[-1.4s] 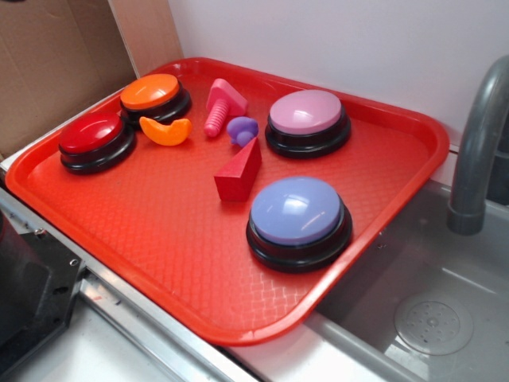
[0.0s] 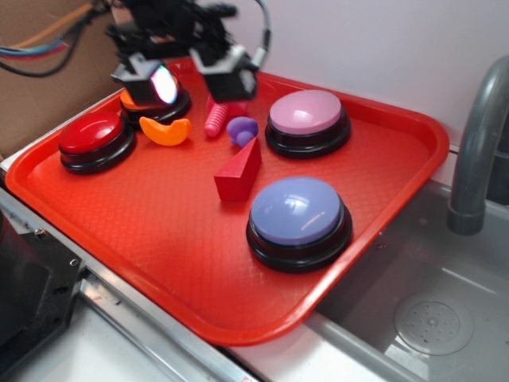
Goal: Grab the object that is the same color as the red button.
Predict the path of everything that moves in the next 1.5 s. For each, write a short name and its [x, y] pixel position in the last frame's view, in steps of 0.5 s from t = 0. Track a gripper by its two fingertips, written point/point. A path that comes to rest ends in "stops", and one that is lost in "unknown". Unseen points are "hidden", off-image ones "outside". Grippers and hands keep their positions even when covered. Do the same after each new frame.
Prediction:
robot's right gripper: [174, 110]/[236, 103] [211, 159]/[274, 157] [218, 186]/[272, 181] [222, 188]/[257, 187]

